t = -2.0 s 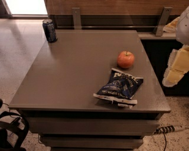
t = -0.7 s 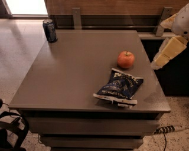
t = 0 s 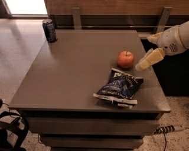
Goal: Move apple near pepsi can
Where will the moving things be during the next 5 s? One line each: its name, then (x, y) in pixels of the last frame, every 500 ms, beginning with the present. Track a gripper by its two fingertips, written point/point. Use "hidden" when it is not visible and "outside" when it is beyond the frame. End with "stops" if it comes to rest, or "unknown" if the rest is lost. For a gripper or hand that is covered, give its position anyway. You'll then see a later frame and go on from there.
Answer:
red apple: (126, 60) (126, 60) (126, 60) (126, 60) (125, 58) (125, 56) (124, 56) (125, 52) (124, 41) (121, 27) (110, 18)
robot gripper: (138, 68)/(147, 38) (131, 68)/(142, 42) (127, 68)/(138, 44) (124, 67)/(134, 46) (122, 66)/(131, 48) (121, 63)/(127, 50) (120, 63)/(125, 51) (121, 59)/(126, 47) (119, 48)/(125, 36) (116, 34)/(121, 22) (105, 25)/(110, 14)

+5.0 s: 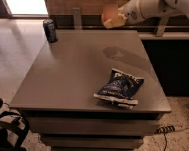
red apple: (110, 18) (96, 17) (83, 21) (74, 28) (70, 34) (71, 33) (75, 29) (74, 34) (72, 39) (70, 37) (67, 37)
robot gripper: (105, 25)/(110, 14) (91, 25)/(96, 13) (80, 29)/(83, 18) (71, 36)/(74, 25) (67, 41)/(70, 31) (68, 39)/(71, 29) (72, 36)/(75, 26) (71, 41)/(75, 31) (69, 46)/(72, 36) (67, 44)/(70, 34) (64, 44)/(68, 34)

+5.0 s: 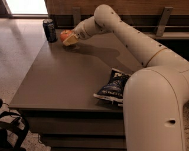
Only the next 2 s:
robot gripper: (64, 44)/(68, 34) (63, 45)/(66, 35) (63, 46)/(66, 36) stops

